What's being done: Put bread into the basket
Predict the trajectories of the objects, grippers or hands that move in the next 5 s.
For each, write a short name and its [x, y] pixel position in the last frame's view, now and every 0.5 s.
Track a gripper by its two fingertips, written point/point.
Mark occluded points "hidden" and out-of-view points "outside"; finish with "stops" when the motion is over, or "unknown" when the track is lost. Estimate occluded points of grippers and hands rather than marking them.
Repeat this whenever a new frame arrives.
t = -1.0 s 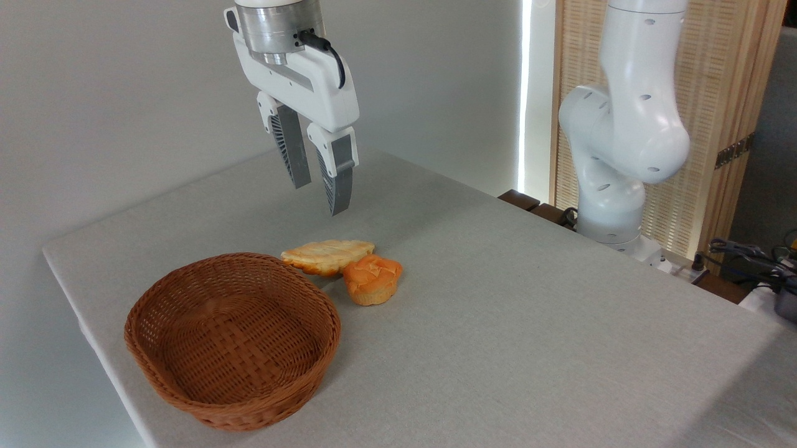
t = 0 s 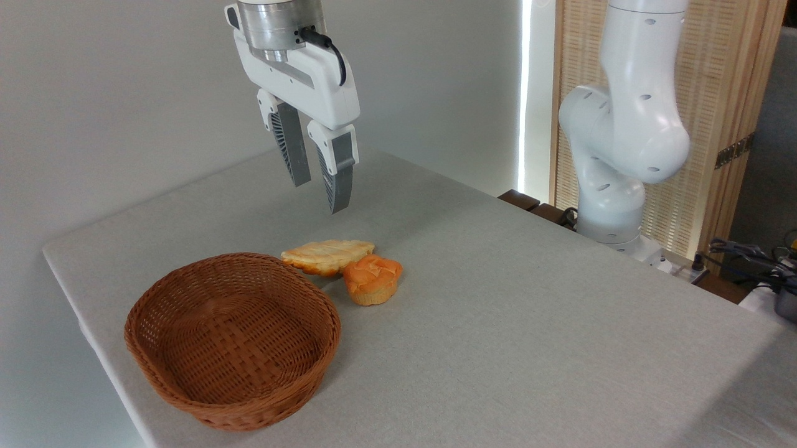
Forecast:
robot gripper: [303, 183]/[339, 212] [304, 185]/[340, 213] [288, 204]/[327, 234] [286, 211]/[324, 241] [289, 224]/[325, 253] [296, 235]/[327, 264] [300, 242]/[329, 271] [296, 255]/[322, 283] [297, 257]/[322, 283] [299, 259]/[321, 283] [287, 252]/[309, 274]

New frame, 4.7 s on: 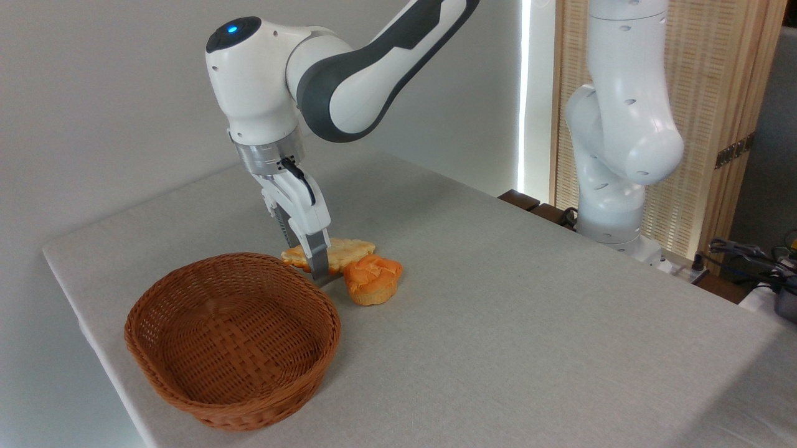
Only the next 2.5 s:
long pale bread: [327, 255] [305, 246] [283, 237] [243, 266] [225, 289] [229, 320]
robot gripper: [300, 260]/[321, 283] [278, 247]/[300, 268] [255, 233]/[279, 253] [215, 258]/[239, 282] [193, 271]/[223, 301] [198, 260]/[234, 295]

